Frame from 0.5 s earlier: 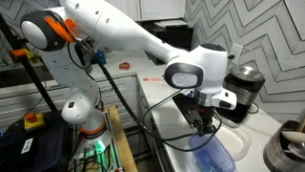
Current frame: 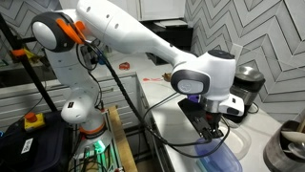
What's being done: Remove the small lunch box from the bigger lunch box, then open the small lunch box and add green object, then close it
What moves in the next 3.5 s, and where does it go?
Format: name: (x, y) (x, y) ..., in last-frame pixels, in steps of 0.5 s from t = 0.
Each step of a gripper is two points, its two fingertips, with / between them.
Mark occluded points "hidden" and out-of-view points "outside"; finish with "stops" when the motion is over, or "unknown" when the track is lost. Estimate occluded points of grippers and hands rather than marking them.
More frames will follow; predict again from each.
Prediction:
translucent blue lunch box lid: (218, 159) (219, 160) (221, 162) (222, 163) (221, 163) (219, 163) (218, 161) (218, 160)
gripper: (207, 139)/(206, 137) (207, 141)/(206, 139) (209, 144)/(208, 142) (210, 143)/(209, 142) (207, 144)/(206, 143) (211, 148)/(203, 139) (222, 147)/(205, 129) (236, 140)/(213, 121)

